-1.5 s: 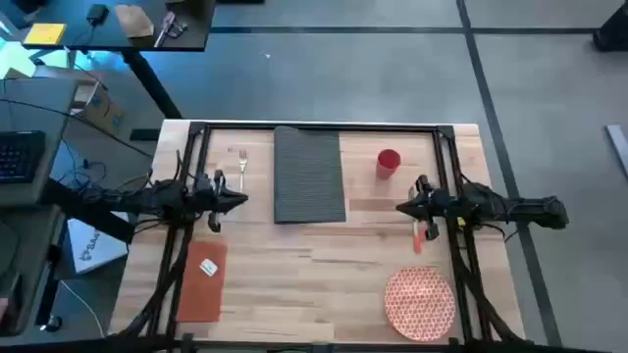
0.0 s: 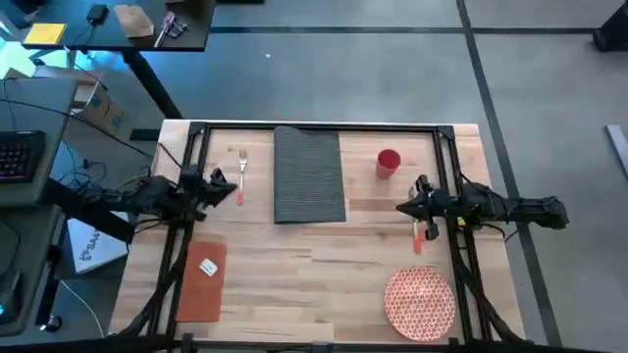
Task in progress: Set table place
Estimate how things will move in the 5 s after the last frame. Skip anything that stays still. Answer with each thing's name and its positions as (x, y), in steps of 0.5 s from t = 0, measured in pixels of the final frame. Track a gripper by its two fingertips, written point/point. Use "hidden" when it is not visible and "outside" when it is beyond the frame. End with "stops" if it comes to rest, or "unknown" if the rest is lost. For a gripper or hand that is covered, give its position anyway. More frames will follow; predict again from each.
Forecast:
fork with red handle: (241, 177) (241, 177) (241, 177) (241, 177) (238, 177) hidden hidden hidden (329, 189) stops
left gripper: (237, 187)/(237, 184) (237, 182)/(240, 180) (236, 176)/(244, 175) (235, 171)/(248, 171) (238, 173)/(242, 174) (252, 175)/(256, 174) (287, 182)/(290, 180) (302, 188)/(305, 186) (316, 193)/(319, 191) (322, 196)/(325, 194) (321, 199)/(323, 197)
right gripper: (395, 208)/(395, 206) (395, 208)/(395, 206) (395, 208)/(395, 206) (395, 208)/(395, 206) (395, 208)/(395, 206) (394, 198)/(394, 196) (394, 198)/(394, 196) (385, 189)/(385, 185) (376, 180)/(376, 174) (358, 182)/(359, 173) (341, 191)/(341, 179)

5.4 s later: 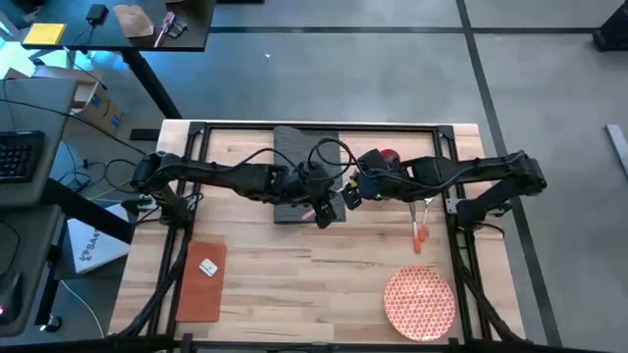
fork with red handle: (328, 200) (342, 204) (365, 231) (366, 233) (369, 234) (376, 237) (364, 207) (352, 196) (349, 195) stops
left gripper: (320, 207)/(318, 203) (330, 210)/(321, 197) (322, 202)/(325, 190) (305, 201)/(309, 190) (292, 200)/(297, 190) (294, 200)/(298, 190) (325, 204)/(325, 195) (342, 208)/(339, 195) (344, 210)/(342, 197) (341, 205)/(339, 201) (338, 208)/(336, 204)
right gripper: (343, 192)/(342, 185) (352, 198)/(350, 195) (394, 209)/(396, 198) (384, 216)/(384, 205) (375, 221)/(375, 212) (376, 217)/(379, 215) (371, 193)/(370, 190) (363, 183)/(361, 179) (360, 180)/(359, 176) (360, 182)/(358, 178) (359, 189)/(355, 181)

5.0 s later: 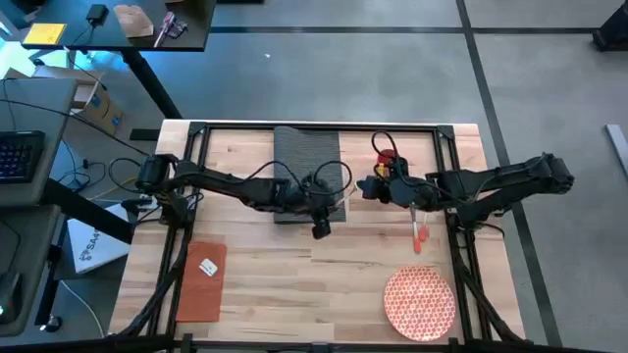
fork with red handle: (345, 198) (340, 209) (338, 216) (339, 217) (360, 231) (383, 234) (391, 219) (394, 217) (392, 218) (388, 212) (387, 211)
left gripper: (338, 208)/(336, 204) (334, 216)/(333, 212) (333, 221)/(331, 217) (334, 222)/(332, 218) (332, 225)/(330, 216) (325, 227)/(324, 214) (322, 226)/(322, 214) (323, 226)/(322, 213) (322, 226)/(322, 213) (321, 227)/(321, 215) (310, 223)/(312, 210)
right gripper: (359, 189)/(355, 181) (368, 200)/(370, 189) (370, 209)/(374, 197) (364, 208)/(365, 200) (376, 220)/(374, 215) (396, 226)/(394, 222) (405, 216)/(404, 212) (404, 217)/(403, 212) (402, 216)/(398, 209) (399, 208)/(393, 198) (389, 205)/(383, 195)

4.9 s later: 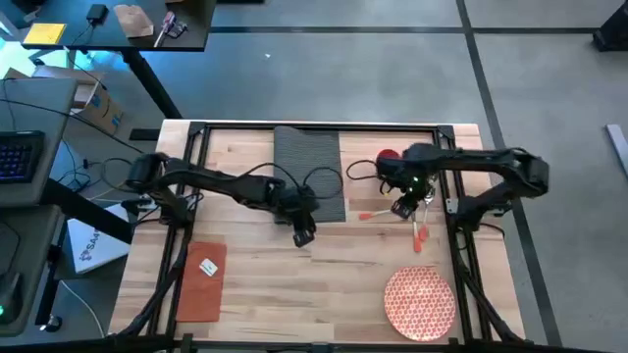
fork with red handle: (387, 211) hidden hidden hidden hidden hidden hidden (407, 231) (406, 232) (402, 233) (393, 234)
left gripper: (314, 226)/(315, 213) (296, 213)/(300, 199) (293, 211)/(297, 199) (290, 210)/(294, 199) (291, 210)/(295, 199) (293, 210)/(296, 199) (296, 209)/(297, 198) (299, 208)/(299, 197) stops
right gripper: (394, 202)/(388, 191) (369, 217)/(364, 208) (363, 216)/(359, 209) (366, 224)/(362, 219) (380, 241)/(376, 236) (389, 245)/(385, 240) (397, 241)/(392, 236) (404, 236)/(399, 231) (406, 231)/(401, 228) (403, 228)/(398, 226) (393, 230)/(388, 227)

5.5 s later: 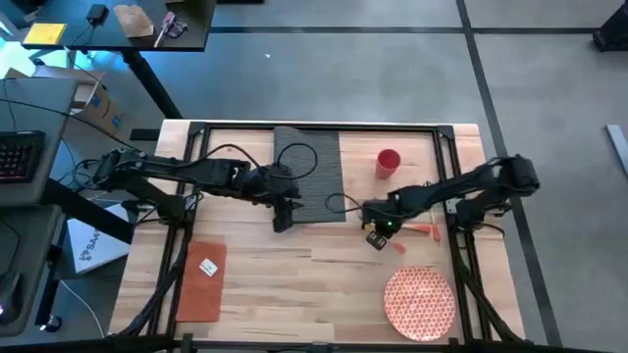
fork with red handle: (384, 234) (388, 228) (393, 224) (398, 220) (403, 224) (410, 224) stops
knife with red handle: (399, 224) (404, 224) (412, 221) (419, 219) stops
orange cloth napkin: (202, 281) (202, 281) (202, 281) (202, 281) (202, 281) (202, 281) (202, 281) (202, 281) (231, 276) (238, 274) (240, 274)
left gripper: (302, 207)/(301, 196) (302, 207)/(301, 196) (303, 207)/(301, 196) (300, 209)/(299, 198) (285, 219)/(288, 209) (267, 229)/(275, 222) (239, 238)/(252, 232) (213, 245)/(221, 243) (244, 241)/(248, 241) (244, 239)/(255, 235) (247, 237)/(252, 236)
right gripper: (383, 232)/(379, 227) (380, 220)/(378, 215) (385, 215)/(385, 210) (391, 211)/(392, 208) (396, 214)/(400, 211) (399, 214)/(405, 208) (385, 213)/(387, 202) (365, 220)/(369, 216) (359, 218)/(361, 215) stops

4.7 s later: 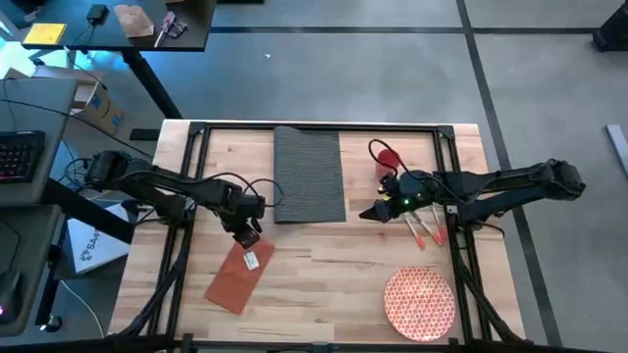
orange cloth napkin: (240, 274) (252, 255) (282, 210) (292, 228) (292, 241) (294, 237) (294, 239) (293, 240) (302, 236) (318, 228) (328, 224)
left gripper: (244, 238)/(257, 232) (253, 225)/(257, 223) (269, 194)/(270, 191) (272, 212)/(274, 209) (279, 212)/(280, 209) (279, 216)/(279, 208) (272, 235)/(270, 222) (266, 246)/(263, 232) (264, 248)/(260, 233) (266, 243)/(261, 228) (267, 240)/(261, 226)
right gripper: (358, 217)/(359, 214) (358, 216)/(359, 214) (358, 215)/(359, 213) (358, 220)/(359, 218) (349, 226)/(351, 223) (342, 231)/(345, 226) (330, 233)/(332, 227) (313, 233)/(311, 227) (309, 235)/(306, 230) (315, 239)/(312, 234) (318, 241)/(315, 236)

